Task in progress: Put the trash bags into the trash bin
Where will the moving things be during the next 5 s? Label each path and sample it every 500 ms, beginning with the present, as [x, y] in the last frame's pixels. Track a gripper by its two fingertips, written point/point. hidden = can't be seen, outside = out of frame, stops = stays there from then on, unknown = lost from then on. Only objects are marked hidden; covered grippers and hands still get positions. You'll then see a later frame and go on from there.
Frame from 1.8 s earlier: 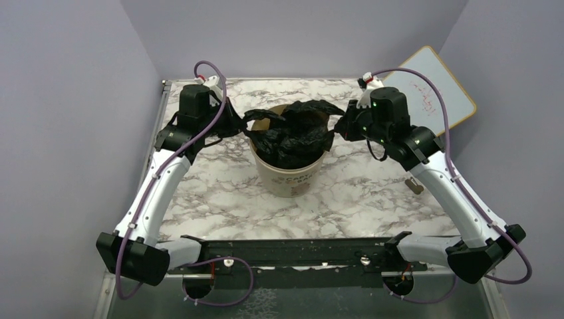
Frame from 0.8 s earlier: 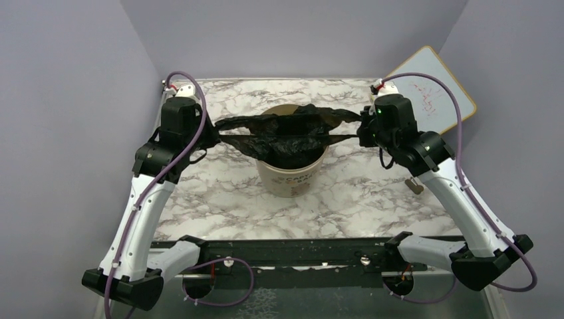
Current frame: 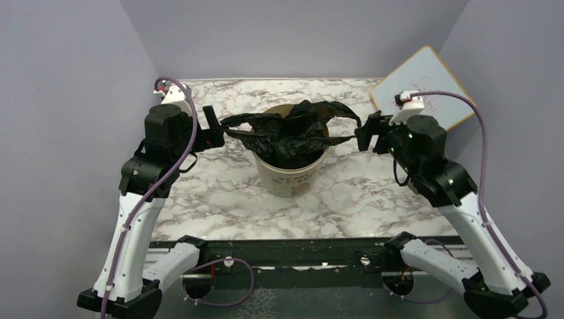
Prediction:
robot's left gripper: [193, 132]/[223, 129] [217, 113]/[244, 123] [236, 101]/[257, 120] [243, 102]/[259, 120] [249, 108]/[253, 113] [248, 112]/[248, 112] [238, 107]/[238, 107] [239, 101]/[239, 101] [235, 112]/[235, 112] [229, 117]/[233, 118] [198, 109]/[224, 106]
robot's right gripper: [356, 129]/[381, 127] [332, 119]/[354, 106] [328, 117]/[346, 103] [326, 115]/[340, 104] [329, 110]/[343, 99] [323, 107]/[337, 95] [330, 101]/[330, 101] [330, 100]/[330, 100] [326, 110]/[327, 110] [330, 117]/[348, 109] [347, 104]/[371, 102]

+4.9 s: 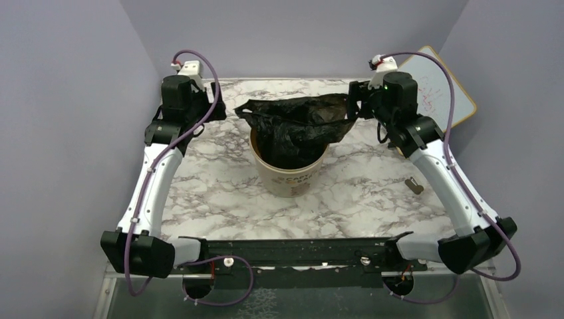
robot's left gripper: [199, 107]/[224, 105] [210, 116]/[234, 111] [209, 120]/[233, 115] [212, 114]/[234, 105] [232, 112]/[245, 103] [241, 115]/[242, 114] [231, 132]/[231, 132] [234, 137]/[234, 137] stops
robot's right gripper: [347, 101]/[370, 98] [334, 106]/[357, 104] [330, 106]/[353, 104] [337, 108]/[360, 108] [331, 129]/[347, 136] [316, 115]/[328, 124] [317, 114]/[333, 120] [323, 112]/[341, 119] [323, 105]/[337, 111] [323, 107]/[334, 112] [320, 113]/[329, 117]

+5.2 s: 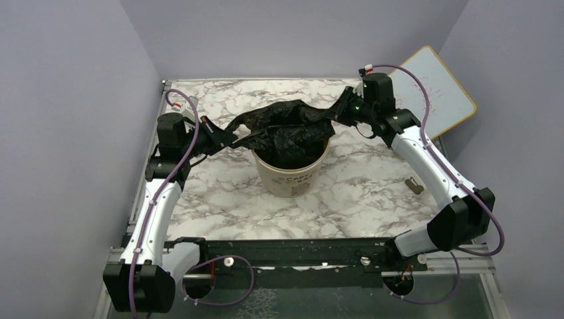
black trash bag: [285, 130] [285, 132] [285, 135] [283, 135] [284, 135] [286, 139] [290, 146] [290, 145] [290, 143] stops
robot's left gripper: [236, 135]/[236, 135] [236, 140]/[236, 140] [231, 148]/[231, 148] [226, 140]/[226, 140] [226, 131]/[228, 130] [231, 155]/[241, 151] [234, 154]/[242, 150] [239, 153]/[240, 152] [222, 150]/[234, 141] [233, 149]/[244, 137] [244, 147]/[246, 144]
robot's right gripper: [324, 114]/[326, 115] [331, 122]/[331, 122] [332, 141]/[332, 141] [337, 141]/[337, 141] [333, 137]/[333, 137] [323, 164]/[323, 164] [323, 186]/[323, 186] [326, 176]/[326, 176] [326, 170]/[326, 170] stops

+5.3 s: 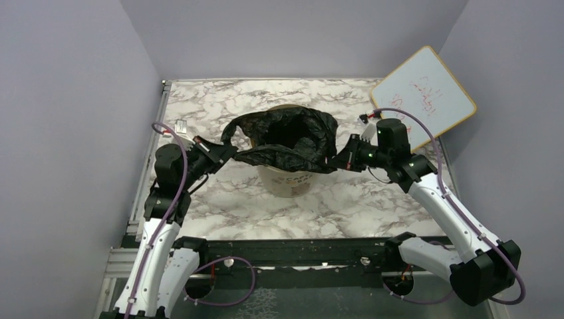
robot's left gripper: [237, 147]/[237, 147] [224, 135]/[224, 135] [234, 163]/[234, 163] [230, 167]/[230, 167] [217, 146]/[217, 146] [213, 160]/[213, 160] [222, 161]/[222, 161] [228, 152]/[228, 152] [233, 152]/[233, 152] stops
robot's right gripper: [329, 163]/[329, 163] [332, 150]/[332, 150] [332, 169]/[332, 169] [336, 161]/[336, 161] [336, 148]/[336, 148] [328, 169]/[334, 168] [336, 164]/[345, 170] [329, 164]/[330, 177] [315, 165]/[316, 181] [315, 159]/[314, 172] [315, 166]/[315, 170]

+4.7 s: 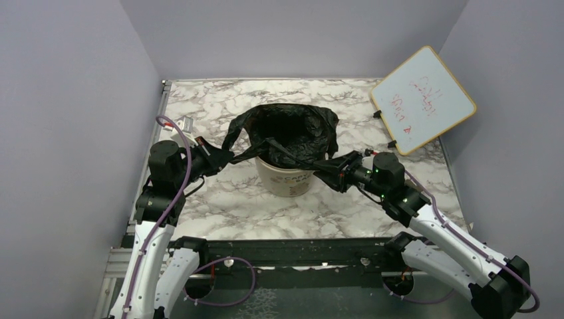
robot's left gripper: [233, 152]/[233, 152] [233, 152]/[233, 152] [226, 147]/[226, 147] [225, 154]/[225, 154] [234, 175]/[234, 175] [222, 168]/[234, 163] [209, 158]/[227, 151] [183, 157]/[207, 146] [200, 131]/[227, 134] [223, 108]/[243, 117] [239, 116]/[240, 116]
robot's right gripper: [315, 162]/[314, 171] [317, 167]/[317, 167] [335, 136]/[335, 136] [330, 154]/[330, 154] [331, 172]/[331, 172] [340, 154]/[352, 157] [341, 138]/[360, 134] [326, 129]/[343, 116] [307, 127]/[321, 110] [321, 118]/[326, 113] [321, 115]/[321, 115]

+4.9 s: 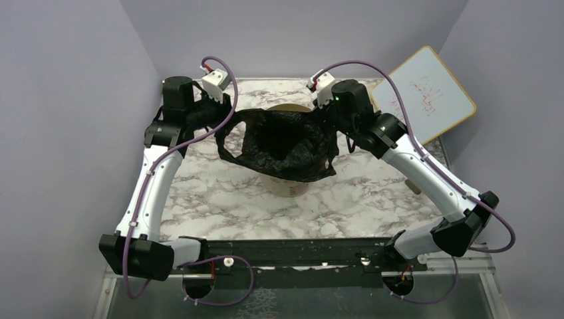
robot's left gripper: [238, 115]/[240, 116] [240, 111]/[240, 111] [244, 117]/[244, 117] [243, 134]/[243, 134] [239, 144]/[239, 144] [231, 142]/[238, 141] [219, 147]/[238, 143] [219, 159]/[236, 151] [229, 165]/[243, 153] [239, 158]/[241, 155] [246, 169]/[246, 169]
robot's right gripper: [322, 115]/[322, 115] [323, 108]/[323, 108] [322, 107]/[322, 107] [323, 113]/[323, 113] [325, 117]/[329, 116] [340, 106]/[353, 107] [332, 121]/[344, 123] [333, 133]/[335, 134] [332, 145]/[332, 145] [330, 159]/[330, 159] [331, 166]/[331, 166]

